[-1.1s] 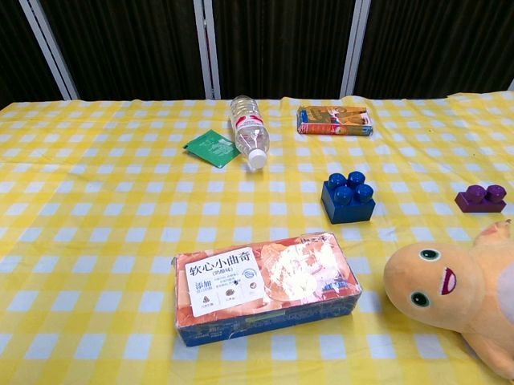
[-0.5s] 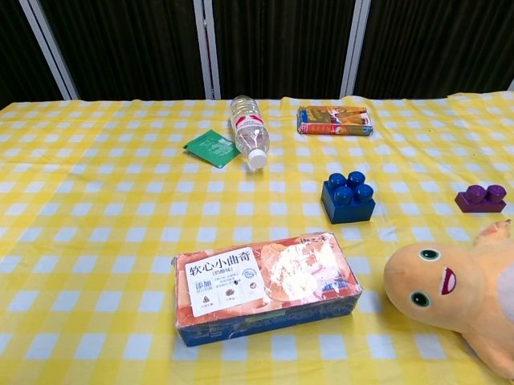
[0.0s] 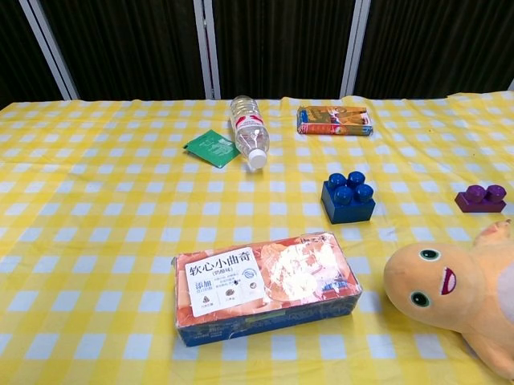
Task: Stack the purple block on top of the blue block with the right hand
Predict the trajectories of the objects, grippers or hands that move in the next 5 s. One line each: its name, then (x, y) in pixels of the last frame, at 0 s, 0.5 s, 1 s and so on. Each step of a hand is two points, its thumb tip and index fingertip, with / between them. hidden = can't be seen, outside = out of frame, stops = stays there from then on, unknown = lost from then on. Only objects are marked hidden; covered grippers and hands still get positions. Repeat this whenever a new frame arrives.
purple block: (481, 199) (481, 199) (481, 199) (481, 199) (481, 199) (481, 199) (481, 199) (470, 191) (441, 173) (389, 159) (357, 171)
five-fingered robot hand: outside outside (496, 201)/(472, 167) (488, 212)/(469, 184) (482, 213)/(466, 189) (478, 208)/(466, 191) (481, 206)/(470, 189) (470, 199)/(460, 182) (442, 181)/(431, 164) (390, 167)/(378, 149) (357, 179)/(346, 161)

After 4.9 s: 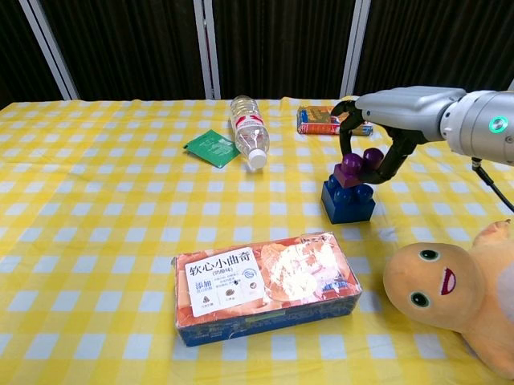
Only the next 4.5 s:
purple block: (359, 168) (351, 180) (353, 186) (356, 192) (357, 194) (354, 194) (352, 192) (354, 191) (356, 193) (357, 193)
five-fingered robot hand: (359, 176)/(348, 159) (351, 188)/(340, 169) (353, 195)/(342, 176) (357, 200)/(344, 178) (357, 201)/(345, 180) (356, 203)/(343, 180) (355, 200)/(341, 180) (355, 193)/(341, 178) outside outside

